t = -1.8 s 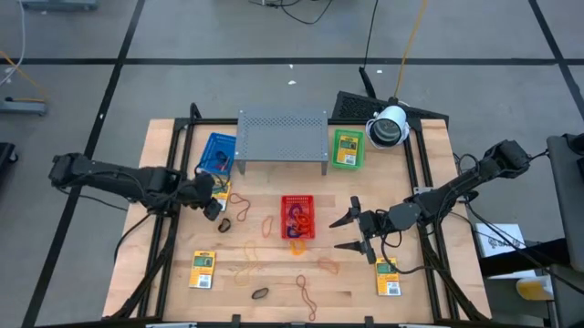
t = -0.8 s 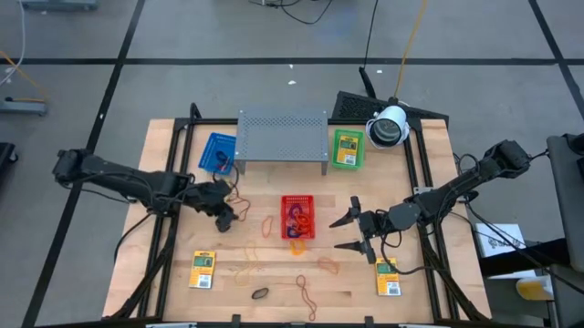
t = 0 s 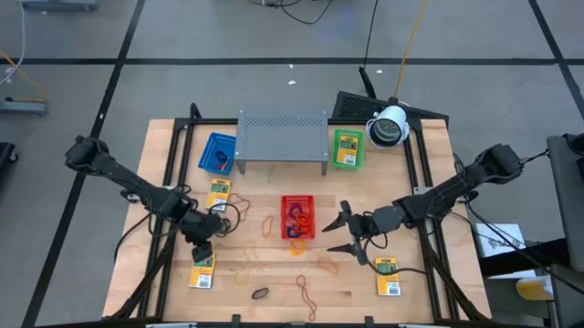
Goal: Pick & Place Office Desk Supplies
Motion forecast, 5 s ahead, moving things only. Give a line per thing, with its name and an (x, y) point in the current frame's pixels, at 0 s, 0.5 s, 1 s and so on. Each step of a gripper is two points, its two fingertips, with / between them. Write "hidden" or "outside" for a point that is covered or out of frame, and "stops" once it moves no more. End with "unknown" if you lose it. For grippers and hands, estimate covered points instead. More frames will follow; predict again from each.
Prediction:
yellow staples package: (203, 270) (203, 270) (203, 270) (203, 270) (203, 270) (202, 274) (202, 277) stops
robot's left gripper: (206, 245)/(209, 255) (207, 242)/(210, 252) (205, 244)/(208, 254) (203, 244)/(207, 254) (206, 248)/(210, 258) (202, 258)/(205, 268) (205, 256)/(208, 266) (204, 261)/(207, 271) (204, 261)/(207, 271) (203, 260)/(206, 271) (199, 259)/(202, 269)

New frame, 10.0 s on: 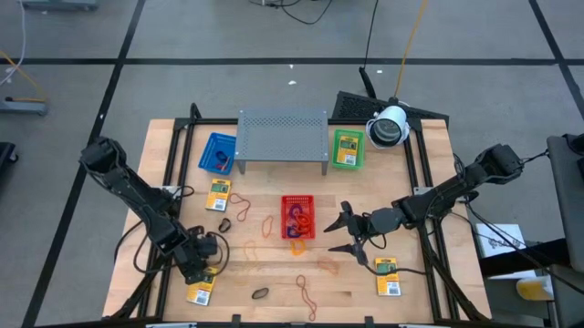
robot's left gripper: (208, 256)/(208, 265) (209, 261)/(208, 270) (208, 262)/(208, 271) (205, 261)/(205, 270) (203, 262)/(203, 270) (206, 266)/(206, 266) (217, 265)/(217, 265) (212, 271)/(212, 272) (214, 268)/(215, 269) (218, 283)/(218, 284) (219, 276)/(219, 279)
robot's right gripper: (328, 249)/(324, 232) (326, 246)/(324, 229) (327, 246)/(324, 230) (327, 246)/(324, 230) (327, 246)/(324, 230) (327, 246)/(324, 230) (327, 246)/(324, 230) (327, 246)/(324, 230) (323, 242)/(320, 225) (327, 260)/(323, 243) (325, 267)/(320, 250)

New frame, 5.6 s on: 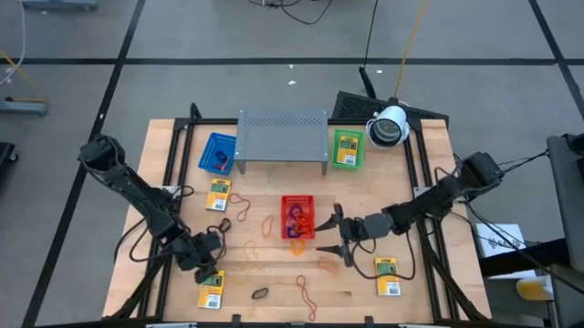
yellow staples package: (212, 289) (212, 289) (211, 295) (212, 297) (212, 297) (215, 301) (219, 306) (234, 290) (254, 257) (273, 229) (297, 233)
robot's left gripper: (215, 266)/(217, 274) (209, 270)/(210, 279) (206, 277)/(207, 286) (206, 280)/(206, 284) (203, 278)/(204, 283) (204, 282)/(204, 283) (212, 292)/(212, 293) (216, 285)/(216, 285) (242, 248)/(242, 248) (259, 234)/(259, 234) (283, 234)/(283, 234)
robot's right gripper: (316, 248)/(313, 231) (313, 242)/(311, 226) (314, 243)/(313, 228) (316, 246)/(314, 231) (316, 247)/(314, 232) (316, 247)/(314, 232) (316, 247)/(314, 231) (316, 247)/(314, 231) (316, 239)/(313, 223) (315, 229)/(311, 214) (311, 236)/(306, 220)

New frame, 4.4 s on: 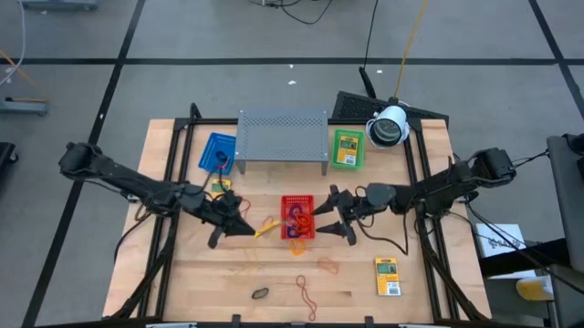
yellow staples package: (267, 228) (296, 234) (302, 230) (305, 228) (307, 228) (307, 228) (307, 229) (317, 214) (337, 182) (348, 155) (352, 142)
robot's left gripper: (255, 234)/(255, 234) (280, 236)/(280, 236) (288, 230)/(288, 230) (289, 228)/(289, 228) (291, 227)/(291, 227) (291, 226)/(291, 226) (291, 227)/(291, 227) (295, 221)/(294, 227) (294, 221)/(292, 229) (294, 217)/(292, 226) (294, 206)/(293, 214)
robot's right gripper: (316, 230)/(311, 215) (311, 235)/(306, 219) (314, 237)/(308, 221) (313, 236)/(307, 219) (311, 234)/(305, 217) (308, 228)/(306, 220) (308, 225)/(308, 224) (313, 216)/(313, 216) (347, 174)/(347, 174) (350, 147)/(350, 147) (339, 144)/(339, 144)

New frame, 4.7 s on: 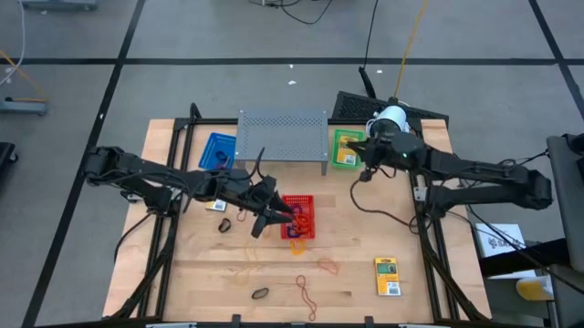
robot's left gripper: (294, 212)/(293, 220) (294, 206)/(294, 214) (295, 205)/(294, 213) (295, 200)/(295, 207) (296, 193)/(296, 201) (296, 191)/(297, 199) (296, 191)/(297, 198) (295, 208)/(293, 217) (300, 202)/(298, 213) (304, 188)/(304, 199) (305, 199)/(304, 209)
robot's right gripper: (346, 144)/(346, 144) (341, 140)/(341, 140) (349, 137)/(349, 137) (346, 135)/(346, 134) (344, 131)/(344, 131) (344, 131)/(346, 123) (339, 139)/(340, 130) (325, 200)/(321, 191) (323, 221)/(321, 211) (324, 218)/(325, 208) (336, 238)/(336, 229)

